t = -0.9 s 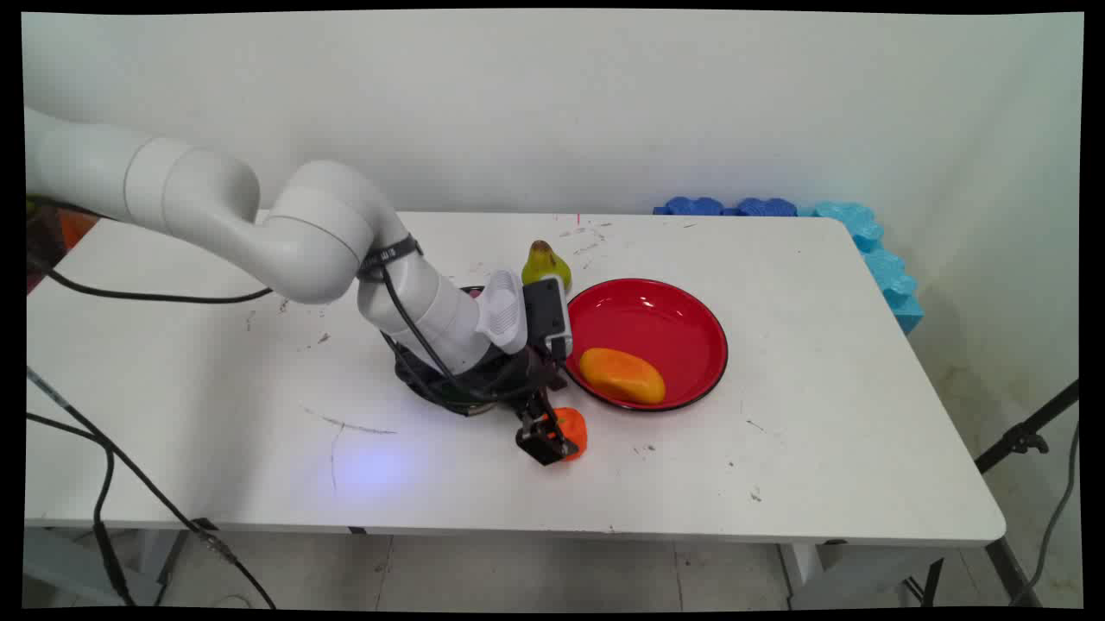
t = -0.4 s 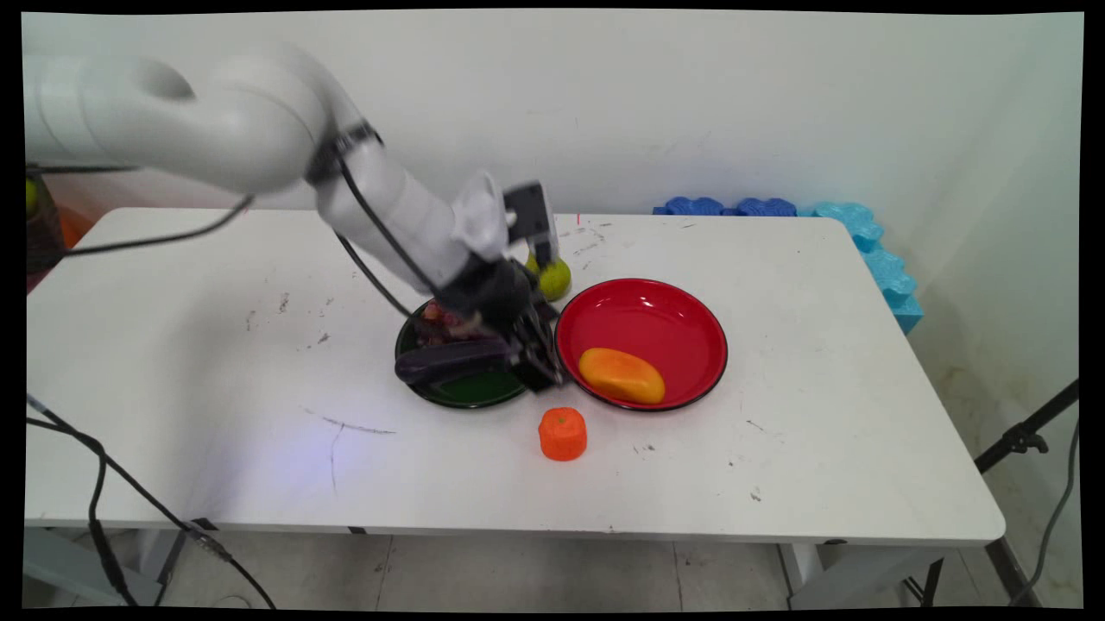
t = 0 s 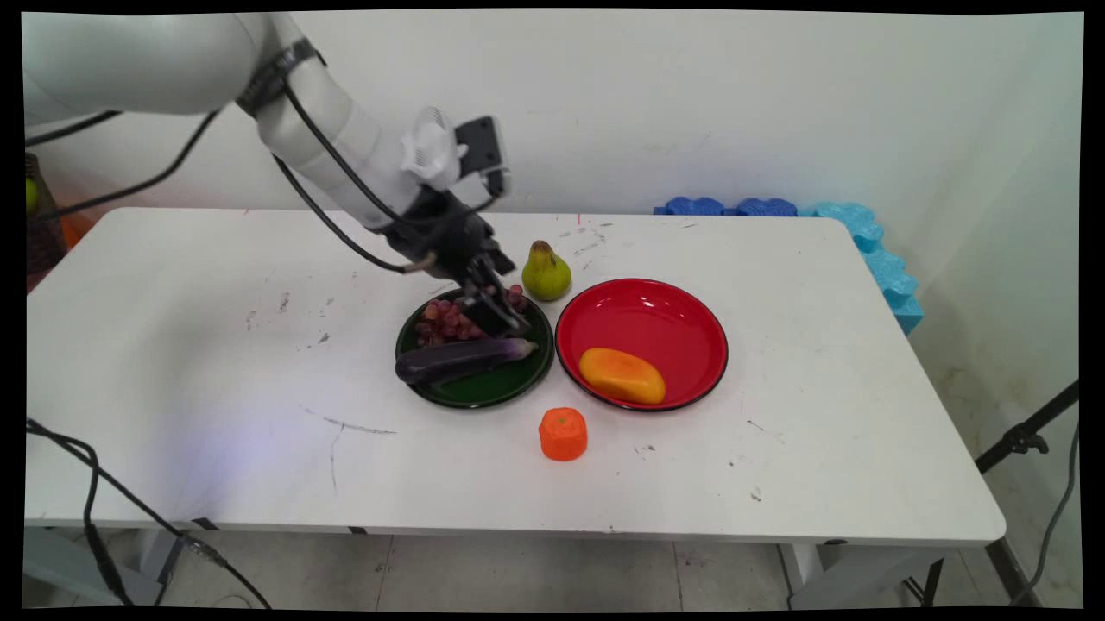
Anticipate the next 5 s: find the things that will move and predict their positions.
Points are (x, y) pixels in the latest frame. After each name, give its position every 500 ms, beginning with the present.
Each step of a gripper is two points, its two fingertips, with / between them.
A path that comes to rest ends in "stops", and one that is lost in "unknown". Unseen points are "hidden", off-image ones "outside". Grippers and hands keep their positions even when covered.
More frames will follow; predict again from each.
purple eggplant: (463, 359) (463, 359) (463, 359) (463, 359) (466, 358) (483, 335) (527, 309) (568, 338) (581, 389) (575, 429) (570, 469)
black robot gripper: (513, 328)/(508, 267) (465, 325)/(464, 272) (452, 362)/(454, 309) (453, 370)/(455, 318) (457, 371)/(458, 335) (474, 344)/(474, 323) (516, 317)/(516, 293) (555, 348)/(554, 321) (569, 403)/(567, 372) (567, 446)/(565, 414) (565, 490)/(564, 456)

